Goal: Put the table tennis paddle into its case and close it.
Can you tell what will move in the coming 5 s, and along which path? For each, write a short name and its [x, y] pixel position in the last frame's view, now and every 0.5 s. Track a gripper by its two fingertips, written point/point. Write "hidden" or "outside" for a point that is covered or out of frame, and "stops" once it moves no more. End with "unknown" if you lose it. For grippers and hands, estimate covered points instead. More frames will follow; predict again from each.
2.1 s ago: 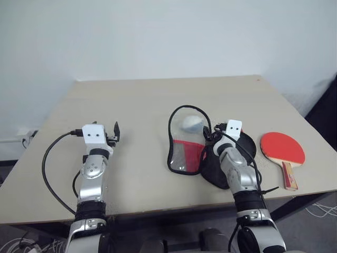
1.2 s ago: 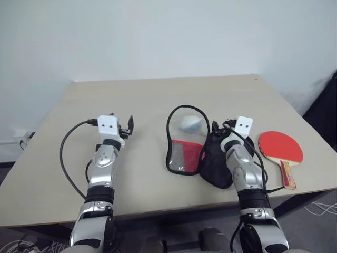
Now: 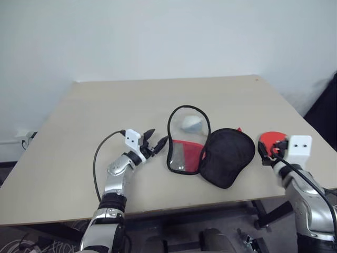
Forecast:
red table tennis paddle: [283, 155] [283, 155] [283, 155] [283, 155] [283, 155] [282, 154] [280, 151] [277, 140] [274, 128] [251, 133] [234, 144]
left gripper: [155, 129]/[168, 136] [164, 133]/[176, 141] [167, 131]/[179, 139] [168, 130]/[179, 138] [169, 129]/[180, 139] [175, 139]/[182, 151] [180, 146]/[184, 161] [181, 147]/[185, 161] stops
right gripper: [260, 142]/[284, 140] [286, 153]/[309, 150] [282, 159]/[305, 155] [278, 163]/[299, 158] [274, 166]/[293, 159] [275, 165]/[291, 159] [276, 163]/[288, 157] [274, 154]/[286, 150] [272, 145]/[284, 142] [251, 148]/[262, 146] [236, 156]/[245, 154]

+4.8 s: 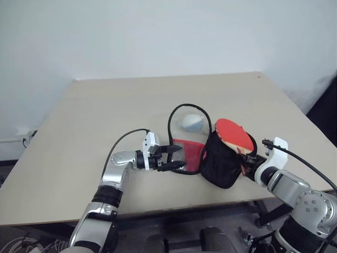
red table tennis paddle: [235, 142] [233, 147] [234, 147] [236, 146] [239, 144] [244, 145] [251, 145] [240, 142] [245, 143] [247, 142] [231, 133]
red and black paddle case: [209, 149] [209, 148] [210, 147] [213, 144] [218, 140] [220, 139] [225, 137] [220, 137] [222, 135] [224, 133] [215, 131]
blue and white plush zipper charm: [192, 124] [192, 124] [192, 123] [194, 123] [198, 122] [200, 122] [206, 122] [203, 121] [205, 121] [208, 120] [201, 119]
left gripper: [183, 148]/[186, 163] [183, 148]/[186, 163] [183, 149]/[187, 164] [183, 149]/[188, 164] [185, 150]/[189, 165] [185, 150]/[190, 165] [186, 150]/[192, 166] stops
right gripper: [238, 154]/[246, 152] [235, 158]/[243, 156] [234, 158]/[242, 156] [235, 156]/[243, 154] [236, 153]/[245, 151] [241, 154]/[250, 152] [247, 154]/[255, 153] [237, 150]/[246, 149] [239, 149]/[249, 148] [240, 147]/[249, 147] [227, 143]/[237, 141]

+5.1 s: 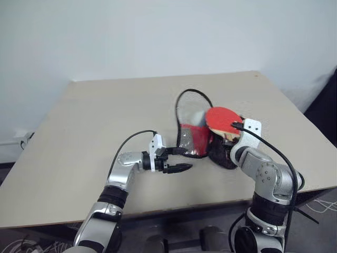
red table tennis paddle: [226, 130] [232, 125] [236, 129] [237, 132] [232, 133] [229, 134] stops
left gripper: [188, 150]/[193, 166] [189, 150]/[194, 166] [189, 150]/[194, 166] [189, 150]/[194, 166] [189, 150]/[194, 166] [190, 151]/[194, 166] [188, 149]/[193, 163] [180, 138]/[187, 148] [171, 127]/[181, 133] [166, 123]/[174, 124] [161, 116]/[166, 115]
right gripper: [224, 142]/[233, 140] [229, 138]/[239, 135] [230, 137]/[240, 137] [231, 138]/[241, 139] [225, 138]/[235, 139] [223, 140]/[233, 141] [221, 139]/[233, 140] [224, 129]/[239, 128] [226, 118]/[246, 117] stops

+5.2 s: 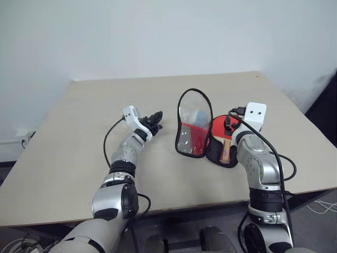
red and black paddle case: [212, 130] [219, 130] [227, 132] [229, 136] [229, 137] [229, 138] [229, 138] [229, 138] [229, 138] [229, 137] [223, 140]
left gripper: [160, 113]/[162, 112] [187, 120]/[190, 121] [213, 128]/[217, 130] [213, 137]/[217, 139] [207, 138]/[212, 137] [198, 145]/[208, 137] [205, 149]/[214, 139] [212, 152]/[219, 141] [215, 152]/[220, 144] [214, 150]/[215, 147] [206, 152]/[208, 149]
right gripper: [226, 117]/[246, 116] [231, 116]/[251, 116] [242, 116]/[261, 117] [251, 118]/[270, 122] [249, 122]/[268, 125] [246, 124]/[265, 128] [248, 125]/[266, 128] stops

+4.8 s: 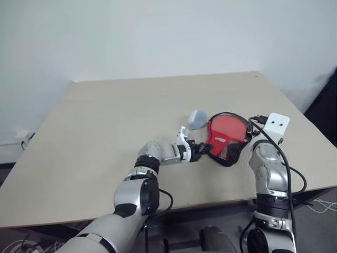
red table tennis paddle: [226, 135] [215, 141] [207, 154] [203, 165] [200, 176] [199, 180] stops
red and black paddle case: [227, 137] [216, 143] [207, 157] [204, 169] [200, 180] [198, 184] stops
blue and white plush zipper charm: [197, 120] [190, 119] [192, 121] [189, 128] [185, 136] [184, 139] stops
left gripper: [212, 150]/[213, 147] [197, 154]/[199, 152] [186, 170]/[187, 168] [180, 184]/[181, 182] [175, 198]/[176, 196] [172, 202]/[174, 199] [170, 199]/[174, 193] [166, 183]/[171, 178] [177, 149]/[181, 148] [201, 151]/[205, 157] [205, 165]/[208, 168]

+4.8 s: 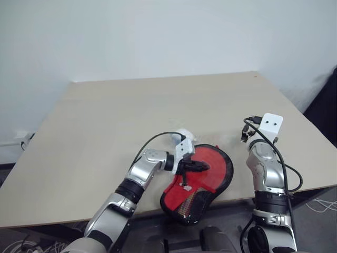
blue and white plush zipper charm: [184, 139] [184, 139] [184, 139] [184, 139] [184, 139] [184, 139] [184, 139] [184, 139] [184, 138] [185, 137] [190, 134]
right gripper: [246, 125]/[265, 129] [245, 124]/[264, 127] [244, 124]/[263, 127] [241, 122]/[260, 122] [223, 124]/[241, 121] [202, 129]/[217, 126] [190, 134]/[202, 132] [183, 138]/[191, 135] [181, 140]/[187, 136] [184, 138]/[188, 136] [191, 136]/[194, 134]

